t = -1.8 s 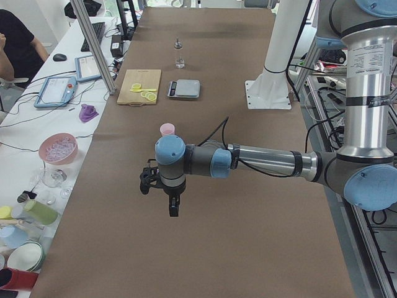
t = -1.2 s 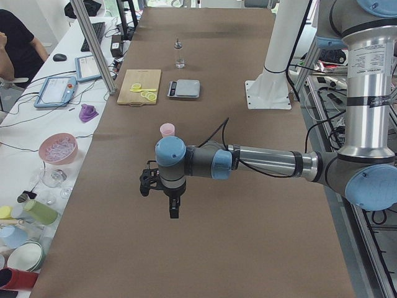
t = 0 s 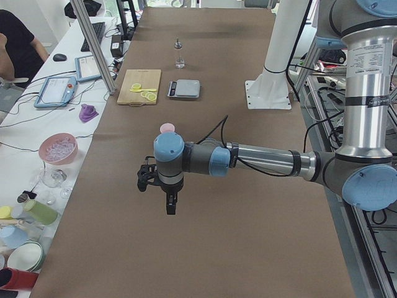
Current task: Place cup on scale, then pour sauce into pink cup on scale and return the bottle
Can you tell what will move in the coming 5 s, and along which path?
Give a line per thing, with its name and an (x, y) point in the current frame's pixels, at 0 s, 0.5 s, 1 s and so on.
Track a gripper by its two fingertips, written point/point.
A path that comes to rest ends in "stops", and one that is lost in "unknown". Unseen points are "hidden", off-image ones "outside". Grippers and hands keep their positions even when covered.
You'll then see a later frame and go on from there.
robot's left gripper: (172, 211)/(174, 189) (170, 211)/(173, 189) (166, 207)/(169, 185) (158, 199)/(162, 178) (154, 166)/(156, 148) (164, 135)/(163, 120) (167, 135)/(166, 121) (167, 138)/(166, 125) (168, 138)/(167, 126) (167, 139)/(167, 129) (167, 139)/(167, 131)

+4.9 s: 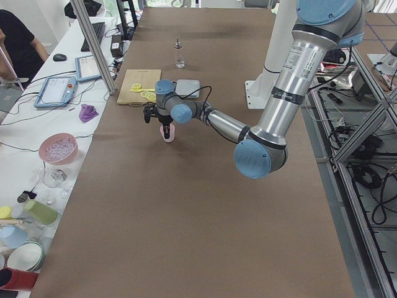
pink cup: (167, 132) (168, 131) (169, 131) (168, 118) (168, 103) (174, 92) (180, 82) (185, 78) (187, 80) stops
robot's left gripper: (167, 139)/(167, 131) (168, 139)/(168, 133) (169, 136)/(169, 135) (172, 128)/(172, 128) (170, 107)/(170, 107) (174, 87)/(174, 87) (183, 79)/(183, 78) (189, 81)/(189, 81) stops

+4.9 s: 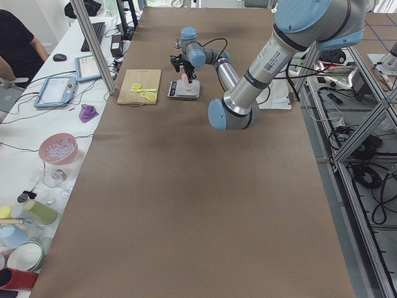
robot's left gripper: (190, 83)/(190, 83) (192, 84)/(188, 76) (190, 82)/(185, 71) (188, 88)/(183, 77) (185, 93)/(181, 82) (184, 95)/(179, 83) (184, 97)/(179, 85) (184, 99)/(179, 87) stops
robot's right gripper: (196, 3)/outside (196, 3)/outside outside outside (189, 13)/(187, 9) (191, 32)/(190, 27) (193, 41)/(193, 35) (193, 49)/(191, 42) (192, 53)/(190, 46) (190, 56)/(188, 48) (188, 57)/(186, 49)

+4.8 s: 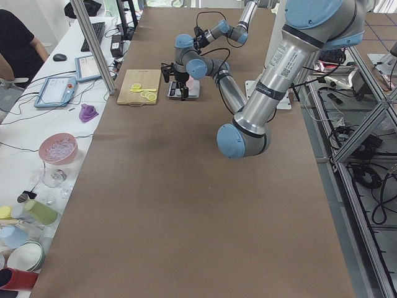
robot's right gripper: (189, 57)/(187, 49) (186, 58)/(185, 50) (184, 59)/(182, 51) (180, 59)/(178, 51) (177, 60)/(176, 52) stops

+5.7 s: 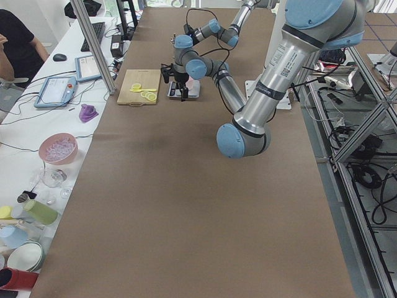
clear glass sauce bottle: (176, 50) (175, 46) (174, 43) (175, 39) (177, 38) (178, 39) (181, 43) (182, 48) (183, 51) stops
robot's left gripper: (183, 101)/(178, 90) (183, 103)/(178, 92) (183, 103)/(178, 92) (182, 102)/(178, 91) (181, 102)/(176, 91) (176, 105)/(172, 93) (172, 115)/(170, 103) (169, 124)/(168, 111) (169, 126)/(167, 113) stops
robot's right gripper: (176, 54)/(175, 48) (175, 51)/(173, 44) (174, 50)/(172, 44) (175, 47)/(172, 40) (175, 46)/(171, 38) (176, 49)/(173, 40) (178, 51)/(174, 42) (180, 54)/(178, 44) (181, 56)/(179, 46) stops

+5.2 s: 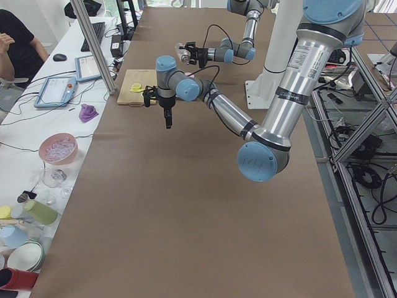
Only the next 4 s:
clear glass sauce bottle: (182, 53) (182, 53) (182, 53) (182, 53) (183, 55) (183, 56) (183, 54) (181, 49) (178, 40)
robot's right gripper: (181, 57)/(180, 48) (180, 56)/(179, 48) (180, 56)/(179, 48) (180, 55)/(180, 47) (181, 56)/(180, 47) (182, 60)/(180, 51) (181, 62)/(179, 52) (178, 57)/(176, 47) (175, 50)/(173, 40)

